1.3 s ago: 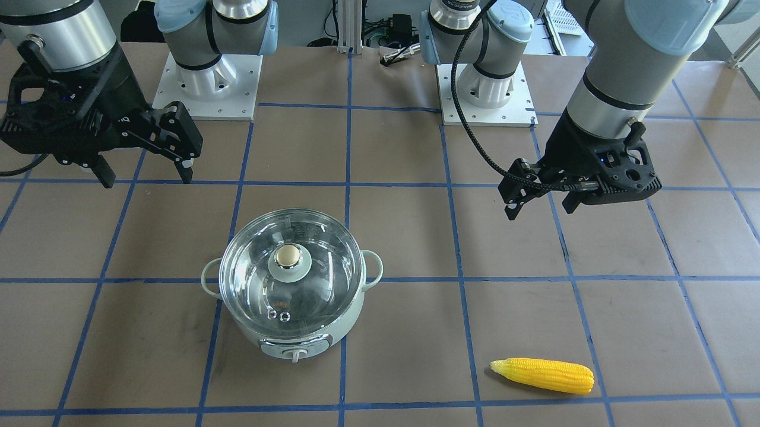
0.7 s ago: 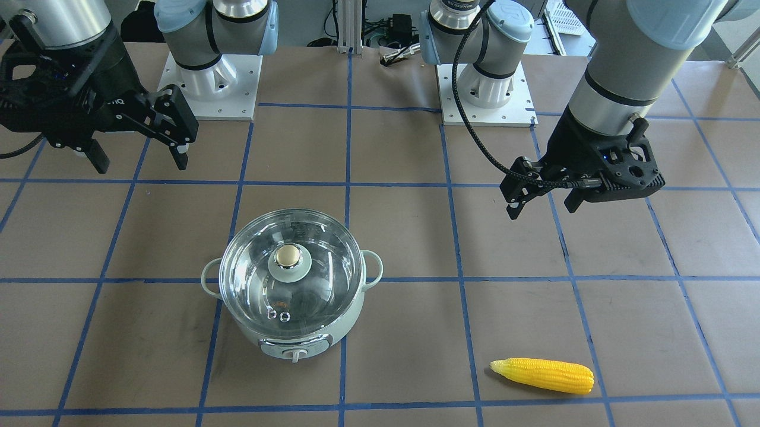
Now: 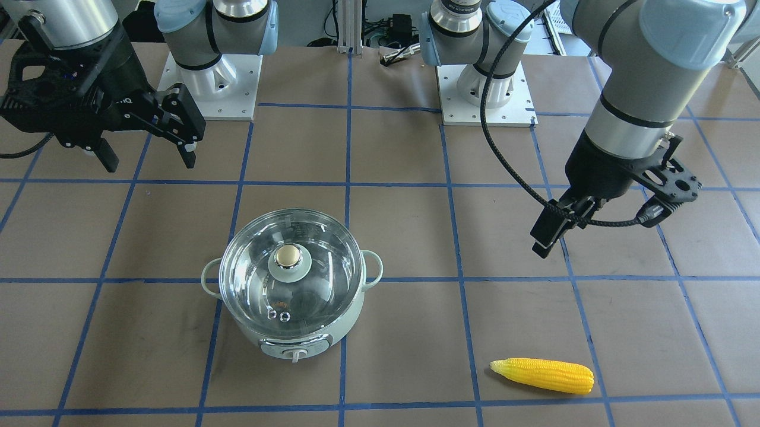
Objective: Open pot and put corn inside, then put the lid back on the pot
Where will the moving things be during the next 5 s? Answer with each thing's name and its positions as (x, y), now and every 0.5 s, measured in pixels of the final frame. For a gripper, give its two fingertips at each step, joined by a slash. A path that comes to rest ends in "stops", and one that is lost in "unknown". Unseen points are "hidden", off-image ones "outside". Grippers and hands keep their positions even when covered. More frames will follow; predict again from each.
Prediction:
glass pot lid: (292, 268) (292, 268) (292, 268) (292, 268) (292, 268) (292, 268) (292, 268) (292, 268) (285, 266) (245, 257) (206, 247)
yellow corn cob: (544, 375) (544, 375) (544, 375) (544, 375) (544, 375) (544, 375) (544, 371) (545, 362) (547, 356) (544, 330) (541, 304)
robot's left gripper: (574, 226)/(539, 252) (554, 254)/(535, 292) (556, 299)/(545, 341) (568, 325)/(562, 368) (560, 338)/(558, 382) (553, 340)/(550, 383) (549, 340)/(548, 383) (546, 344)/(545, 379) (552, 349)/(551, 369) (568, 317)/(567, 338) (569, 296)/(569, 313)
robot's right gripper: (191, 164)/(121, 167) (192, 165)/(121, 168) (197, 180)/(126, 182) (259, 230)/(192, 233) (306, 262)/(245, 261) (320, 261)/(265, 259) (322, 258)/(269, 255) (316, 258)/(265, 255) (306, 261)/(275, 259) (304, 263)/(275, 261) (259, 246)/(228, 246)

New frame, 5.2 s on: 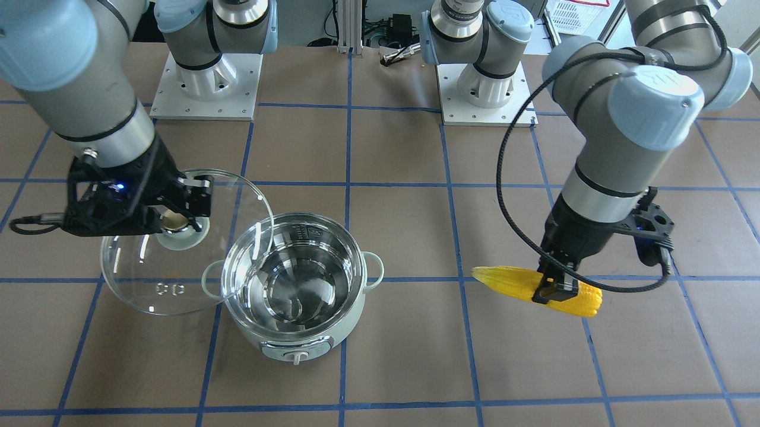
glass pot lid: (186, 242) (129, 234) (72, 225) (32, 219) (30, 219) (29, 219) (30, 219) (65, 227) (103, 236) (142, 244) (213, 262)
yellow corn cob: (539, 291) (462, 276) (385, 261) (327, 251) (309, 254) (298, 257) (298, 261) (300, 266) (302, 272) (304, 279) (304, 279)
robot's left gripper: (542, 285)/(542, 301) (444, 262)/(443, 277) (375, 248)/(370, 261) (324, 248)/(316, 260) (302, 245)/(294, 257) (304, 255)/(296, 267) (305, 251)/(293, 269) (311, 234)/(283, 265) (320, 219)/(278, 241) (384, 227)/(338, 245) (506, 211)/(457, 225)
robot's right gripper: (204, 226)/(171, 227) (88, 202)/(50, 206) (47, 199)/(8, 203) (41, 198)/(2, 203) (37, 198)/outside (38, 198)/outside (39, 198)/(1, 203) (40, 198)/(2, 203) (62, 204)/(25, 209) (148, 223)/(113, 227) (248, 256)/(216, 258)

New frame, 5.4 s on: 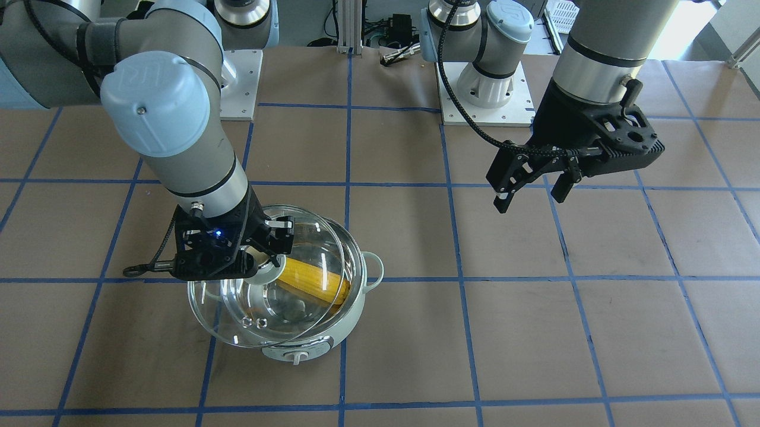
glass pot lid: (266, 276) (279, 273) (292, 270) stops
robot's left gripper: (559, 201)/(506, 210) (574, 192)/(519, 201) (574, 189)/(518, 197) (572, 190)/(516, 197) (568, 187)/(513, 194) (567, 188)/(512, 195) (569, 187)/(514, 194) (570, 188)/(515, 195) (568, 189)/(513, 197) (567, 187)/(512, 195) (567, 184)/(511, 190)
robot's right gripper: (283, 260)/(253, 262) (297, 263)/(268, 264) (305, 262)/(277, 263) (306, 260)/(278, 261) (304, 260)/(276, 261) (303, 258)/(276, 258) (304, 261)/(276, 262) (310, 262)/(269, 263) (295, 259)/(244, 261) (224, 202)/(157, 206) (188, 164)/(116, 168)

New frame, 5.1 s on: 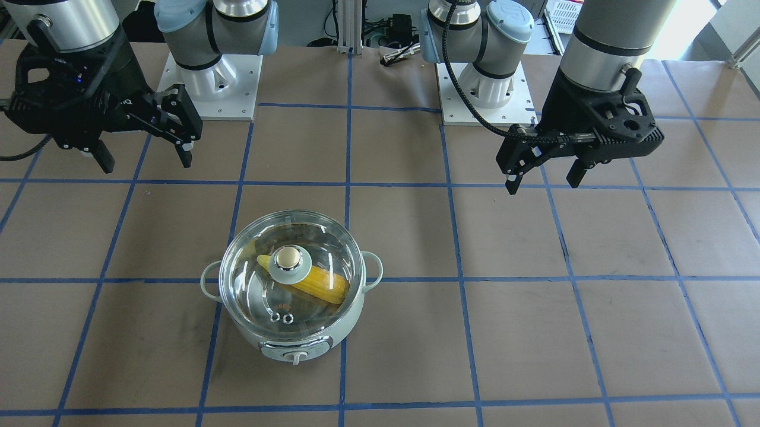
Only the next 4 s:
robot's right gripper: (185, 159)/(114, 164) (171, 145)/(98, 149) stops

